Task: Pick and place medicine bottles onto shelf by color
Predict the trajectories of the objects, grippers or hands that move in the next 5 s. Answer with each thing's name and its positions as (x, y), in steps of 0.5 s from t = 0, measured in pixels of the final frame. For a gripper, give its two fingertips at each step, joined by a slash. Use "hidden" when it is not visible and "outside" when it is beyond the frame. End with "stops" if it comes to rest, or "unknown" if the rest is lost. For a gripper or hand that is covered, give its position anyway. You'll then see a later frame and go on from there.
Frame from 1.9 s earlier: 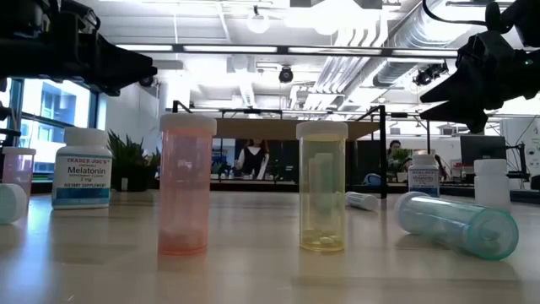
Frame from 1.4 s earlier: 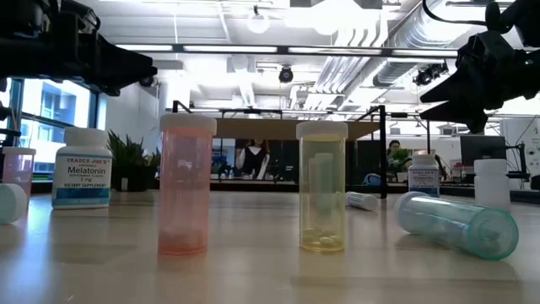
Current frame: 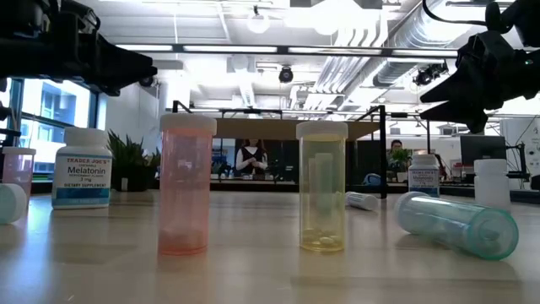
robot's left gripper: (158, 71)/(154, 63) (158, 74)/(155, 61) (158, 74)/(157, 58) (158, 78)/(157, 58) (158, 77)/(157, 49) (163, 34)/(158, 6) (156, 54)/(152, 26) (125, 79)/(110, 46) (102, 118)/(87, 97) (100, 138)/(87, 125) (98, 152)/(87, 146)

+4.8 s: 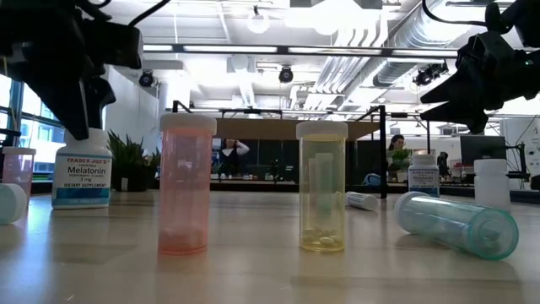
white melatonin bottle: (83, 169) (84, 169) (129, 120) (173, 70) (217, 21) (217, 49) (217, 76) (217, 94) (216, 98) stops
robot's left gripper: (99, 150)/(86, 143) (97, 151)/(87, 147) (159, 83)/(154, 72) (213, 33)/(213, 29) (211, 9)/(212, 12) (217, 36)/(216, 39) (218, 71)/(215, 71) (219, 88)/(215, 86) (214, 96)/(210, 94) (219, 94)/(213, 91) (221, 92)/(216, 87)

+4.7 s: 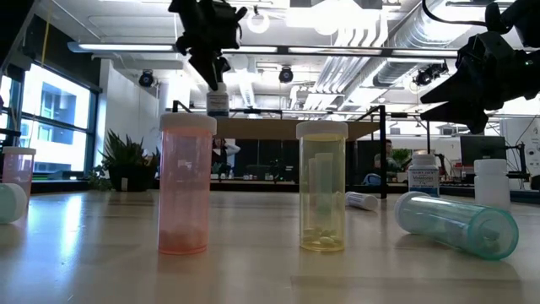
white melatonin bottle: (218, 101) (219, 100) (223, 101) (224, 102) stops
robot's left gripper: (220, 93)/(215, 89) (222, 91)/(217, 87) (225, 97)/(221, 92) (225, 100)/(221, 96) (229, 100)/(225, 97) (231, 100)/(228, 97) (230, 99)/(227, 95) (231, 88)/(227, 83) (234, 66)/(233, 59) (238, 35)/(236, 21) (235, 22)/outside

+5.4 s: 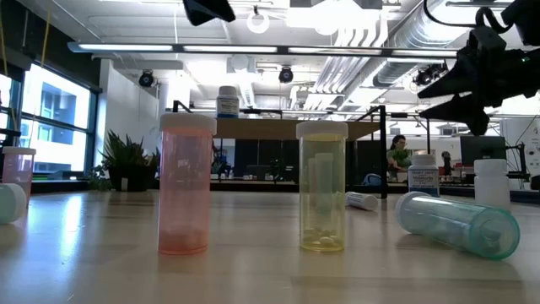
small plain white bottle: (492, 187) (492, 187) (492, 187) (492, 187) (492, 187) (492, 187) (492, 187) (483, 175) (399, 98) (353, 56) (344, 85)
robot's left gripper: (232, 19)/outside (191, 14)/outside (173, 12)/outside (177, 5)/outside (179, 10)/outside (179, 10)/outside (179, 11)/outside (178, 12)/outside (180, 15)/outside stops
robot's right gripper: (416, 97)/(418, 115) (421, 65)/(419, 83) (455, 80)/(451, 97) (474, 111)/(479, 126) (481, 129)/(491, 141) (482, 151)/(490, 158) (488, 174)/(496, 175) (485, 165)/(489, 166) (395, 83)/(397, 89) (351, 44)/(356, 48) (344, 77)/(348, 78)

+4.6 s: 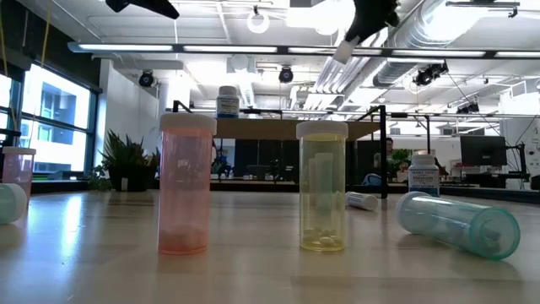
small plain white bottle: (346, 49) (343, 94) (349, 111) stops
robot's left gripper: (180, 17)/(188, 0) (180, 17)/(188, 0) (180, 17)/outside (180, 17)/outside (179, 17)/outside (162, 32)/(171, 9) (132, 40)/(141, 19) (29, 63)/(55, 55) (1, 74)/(43, 74) (9, 101)/(53, 110) outside/(27, 142)
robot's right gripper: (347, 43)/(351, 46) (344, 88)/(347, 89) (350, 110)/(352, 111) (351, 112)/(353, 113) (347, 108)/(351, 109) (345, 89)/(350, 91) (350, 69)/(355, 72) stops

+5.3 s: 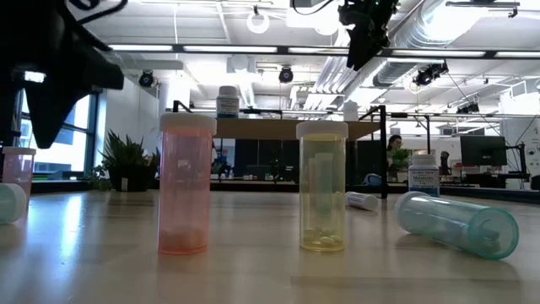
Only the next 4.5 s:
pink pill vial with white cap: (17, 179) (17, 179) (17, 179) (11, 165) (117, 87) (186, 55) (189, 55) (195, 66) (202, 83) (209, 101)
robot's left gripper: outside/(43, 152) outside/(37, 172) (6, 166)/(28, 171) (6, 155)/(26, 158) (116, 88)/(130, 82) (181, 54)/(190, 48) (181, 48)/(188, 45) (198, 68)/(205, 65) (205, 97)/(211, 95) (208, 103)/(214, 101)

